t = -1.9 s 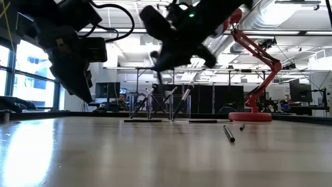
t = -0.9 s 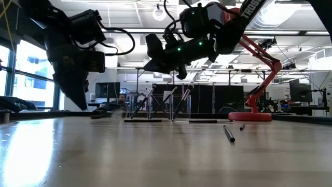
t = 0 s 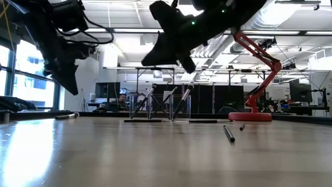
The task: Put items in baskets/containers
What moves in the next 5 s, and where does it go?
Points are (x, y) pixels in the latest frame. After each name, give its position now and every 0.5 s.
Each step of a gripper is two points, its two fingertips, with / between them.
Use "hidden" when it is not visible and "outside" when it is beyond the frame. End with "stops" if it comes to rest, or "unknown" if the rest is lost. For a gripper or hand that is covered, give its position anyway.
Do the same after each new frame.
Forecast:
large powder makeup brush: (67, 116) (68, 116) (68, 116) (69, 116) (72, 116) (85, 115) (99, 106) (115, 87) (129, 77) (143, 66) (148, 72)
robot's left gripper: (77, 93)/(77, 93) (60, 102)/(66, 103) (66, 112)/(75, 113) (61, 121)/(71, 122) (68, 120)/(70, 120) (74, 121)/(76, 120) (109, 111)/(111, 110) (115, 88)/(117, 87) (135, 65)/(136, 64) (146, 68)/(147, 67) (151, 66)/(152, 65)
robot's right gripper: (143, 61)/(143, 61) (145, 62)/(145, 62) (150, 67)/(150, 67) (151, 64)/(151, 64) (150, 64)/(150, 64) (175, 90)/(175, 90) (241, 89)/(241, 89) (266, 72)/(266, 72) (260, 72)/(260, 72) (256, 71)/(256, 71) (255, 70)/(255, 70)

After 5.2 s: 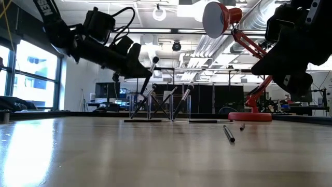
large powder makeup brush: (149, 76) (148, 87) (146, 95) (144, 99) stops
thin black makeup brush: (242, 127) (242, 127) (242, 127) (242, 127) (242, 127) (242, 127) (242, 127) (242, 127) (242, 127) (238, 127) (222, 126)
robot's left gripper: (150, 76)/(151, 75) (150, 85)/(151, 85) (149, 86)/(153, 85) (150, 75)/(153, 73) (151, 51)/(154, 47) (149, 66)/(152, 62) (138, 82)/(141, 79) (131, 89)/(132, 86) (123, 96)/(123, 93) (130, 89)/(130, 85) (151, 95)/(150, 91)
robot's right gripper: (254, 68)/(254, 68) (254, 68)/(254, 68) (251, 68)/(251, 68) (251, 68)/(251, 68) (245, 68)/(245, 68) (236, 85)/(236, 85) (244, 86)/(244, 86) (240, 102)/(242, 102) (241, 121)/(252, 120) (241, 136)/(242, 136) (227, 134)/(227, 134)

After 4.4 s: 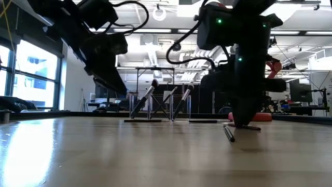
thin black makeup brush: (241, 127) (225, 126) (210, 126) (204, 126) (200, 126) (199, 126) (198, 126) (197, 126) (196, 126) (192, 126) (188, 126)
black makeup brush with silver ferrule: (229, 133) (229, 134) (230, 134) (233, 135) (237, 136) stops
robot's left gripper: (125, 93)/(126, 90) (145, 90)/(144, 86) (168, 118)/(168, 119) (178, 115)/(178, 115) (167, 122)/(167, 122) (167, 122)/(167, 122) (166, 122)/(166, 123) (165, 124)/(165, 124) (164, 123)/(165, 125) (162, 124)/(163, 126) (154, 135)/(154, 137)
robot's right gripper: (242, 137)/(247, 137) (230, 135)/(229, 134) (217, 133)/(217, 132) (213, 132)/(213, 132) (208, 131)/(207, 130) (206, 130)/(206, 130) (204, 129)/(204, 129) (204, 129)/(204, 129) (204, 129)/(204, 129) (196, 125)/(196, 125) (194, 124)/(194, 124)

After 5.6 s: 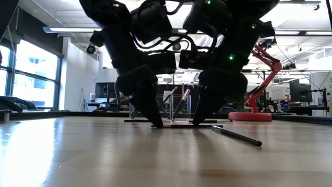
thin black makeup brush: (187, 126) (189, 126) (193, 125) (201, 124) (202, 123) (196, 123) (207, 122) stops
robot's left gripper: (149, 142)/(149, 142) (150, 142)/(150, 142) (163, 129)/(163, 129) (171, 117)/(171, 117) (173, 111)/(173, 111) (167, 117)/(167, 117) (153, 121)/(153, 121) (154, 121)/(154, 121) (166, 117)/(166, 117) (170, 115)/(170, 115) (170, 115)/(170, 115)
robot's right gripper: (195, 123)/(195, 123) (212, 104)/(212, 102) (216, 69)/(216, 69) (220, 72)/(219, 71) (204, 104)/(202, 101) (210, 110)/(209, 106) (238, 107)/(238, 107) (246, 115)/(247, 116) (236, 129)/(236, 128) (225, 124)/(226, 122) (224, 123)/(223, 122)

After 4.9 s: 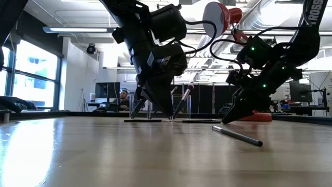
thin black makeup brush: (209, 122) (201, 122) (193, 122) (189, 122) (189, 122) (188, 122) (187, 124) (185, 126) (186, 127) stops
black makeup brush with silver ferrule: (238, 136) (238, 136) (238, 136) (238, 136) (238, 136) (238, 136) (238, 136) (238, 136) (241, 137) (245, 138) (248, 139)
robot's left gripper: (170, 115)/(170, 115) (170, 115)/(170, 115) (169, 114)/(170, 114) (167, 115)/(167, 115) (167, 116)/(167, 116) (167, 115)/(167, 115) (164, 117)/(164, 117) (143, 123)/(143, 123) (138, 109)/(138, 109) (149, 107)/(149, 107) (153, 106)/(152, 106)
robot's right gripper: (224, 124)/(223, 122) (218, 129)/(218, 128) (219, 131)/(218, 132) (220, 134)/(221, 133) (214, 128)/(215, 125) (207, 135)/(207, 134) (211, 138)/(210, 138) (216, 142)/(216, 142) stops

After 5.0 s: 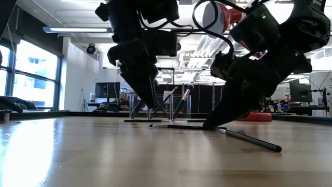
thin black makeup brush: (188, 127) (188, 127) (188, 127) (189, 128) (190, 128) (190, 127) (189, 126) (189, 123) (189, 121) (190, 118) (193, 117)
robot's left gripper: (153, 106)/(152, 106) (157, 112)/(155, 113) (153, 117)/(151, 118) (152, 135)/(149, 137) (140, 145)/(140, 146) (142, 143)/(142, 143) (148, 131)/(148, 131) (149, 127)/(149, 127) (145, 124)/(145, 124) (161, 102)/(161, 102) (157, 104)/(157, 104)
robot's right gripper: (216, 141)/(216, 141) (216, 140)/(216, 140) (217, 141)/(216, 141) (218, 141)/(217, 141) (218, 135)/(218, 135) (222, 116)/(221, 117) (212, 77)/(213, 79) (208, 105)/(207, 101) (207, 107)/(206, 103) (201, 116)/(200, 112) (190, 111)/(190, 109)

